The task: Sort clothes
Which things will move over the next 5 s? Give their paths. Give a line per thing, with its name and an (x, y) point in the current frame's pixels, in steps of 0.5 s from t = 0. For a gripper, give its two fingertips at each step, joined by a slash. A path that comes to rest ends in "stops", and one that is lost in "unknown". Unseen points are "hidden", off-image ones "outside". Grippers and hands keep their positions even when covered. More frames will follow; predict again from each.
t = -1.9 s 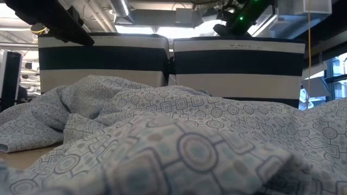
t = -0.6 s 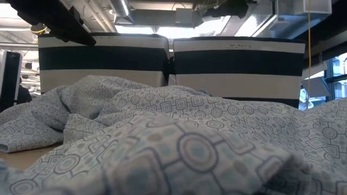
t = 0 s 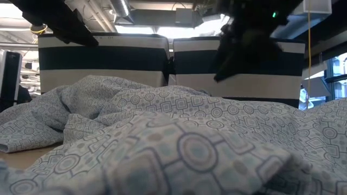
light patterned garment: (178, 136) (178, 136) (171, 138) (168, 138) stops
blue-grey striped garment: (195, 103) (195, 103) (181, 101) (170, 92) (160, 73) (151, 54) (135, 41) (133, 33) (134, 25) (136, 18) (135, 24)
left gripper: (98, 44)/(94, 45) (98, 44)/(94, 46) (98, 44)/(94, 46) (96, 50)/(92, 51) (86, 69)/(81, 71) (65, 97)/(60, 98) (63, 102)/(58, 103) (68, 100)/(63, 101) (73, 98)/(68, 100) (78, 96)/(74, 98) (83, 94)/(79, 97)
right gripper: (215, 80)/(223, 78) (198, 94)/(226, 100) (186, 94)/(201, 98) (187, 84)/(192, 86) (180, 54)/(185, 57) (176, 16)/(181, 19) outside outside outside (154, 6)/(159, 9) (152, 20)/(160, 25)

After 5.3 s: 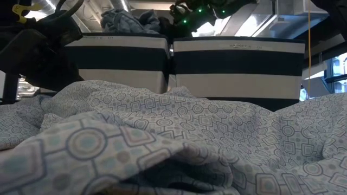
blue-grey striped garment: (133, 28) (132, 29) (133, 31) (123, 41) hidden hidden hidden hidden hidden hidden hidden
left gripper: (87, 93)/(82, 96) (89, 91)/(85, 94) (120, 43)/(112, 44) (129, 40)/(113, 40) (122, 48)/(101, 47) (113, 44)/(95, 44) (110, 18)/(84, 18) (115, 12)/(85, 16) (123, 37)/(102, 39) (130, 61)/(121, 60) (138, 65)/(129, 65)
right gripper: (152, 29)/(164, 39) (167, 34)/(179, 39) outside (195, 12)/(203, 15) (194, 25)/(200, 28) (192, 34)/(198, 36) (198, 22)/(204, 23) outside outside (234, 75)/(239, 79) (230, 80)/(233, 86)

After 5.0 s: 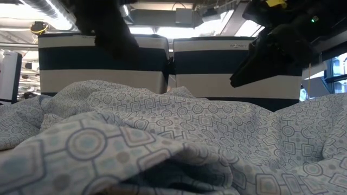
light patterned garment: (168, 140) (168, 140) (169, 139) (165, 130) (151, 112) (144, 89) (148, 56) (134, 22) (95, 8) (119, 23) (115, 39)
left gripper: (138, 65)/(129, 65) (149, 99)/(137, 100) (106, 103)/(100, 104) (97, 98)/(92, 99) (105, 62)/(99, 63) (110, 41)/(103, 41) outside outside outside (136, 4)/(130, 4) (132, 24)/(124, 24)
right gripper: (230, 80)/(233, 86) (229, 77)/(231, 85) (229, 77)/(231, 85) (229, 77)/(231, 84) (229, 77)/(231, 84) (229, 76)/(230, 84) (229, 76)/(230, 84) (228, 76)/(229, 82) (224, 70)/(227, 74) (218, 75)/(221, 78) (215, 80)/(218, 83)

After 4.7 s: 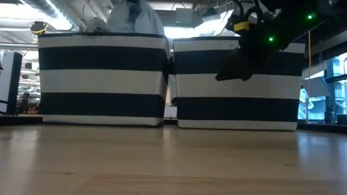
light patterned garment: (128, 29) (106, 46) hidden hidden hidden hidden hidden hidden hidden hidden hidden
black and white striped basket: (103, 80) (103, 80) (103, 80) (102, 80) (96, 79) stops
left gripper: (136, 4)/(130, 4) (130, 37)/(119, 38) (133, 55)/(119, 55) (131, 56)/(118, 56) (124, 44)/(108, 43) (113, 23)/(87, 17) (116, 13)/(91, 24) (110, 24)/(87, 39) (103, 35)/(83, 53) (97, 38)/(80, 57) (91, 39)/(76, 57)
right gripper: (216, 77)/(219, 80) (215, 82)/(217, 85) (215, 82)/(217, 85) (214, 84)/(217, 87) (213, 85)/(216, 88) (213, 88)/(215, 91) (205, 69)/(208, 74) (224, 53)/(238, 65) (244, 36)/(267, 57) (255, 38)/(278, 59) (264, 43)/(285, 64)

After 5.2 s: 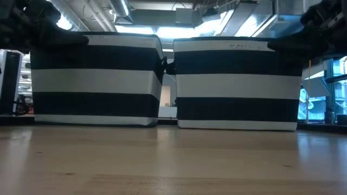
right gripper: (268, 45)/(287, 66) (272, 52)/(292, 72) (277, 59)/(296, 77) stops

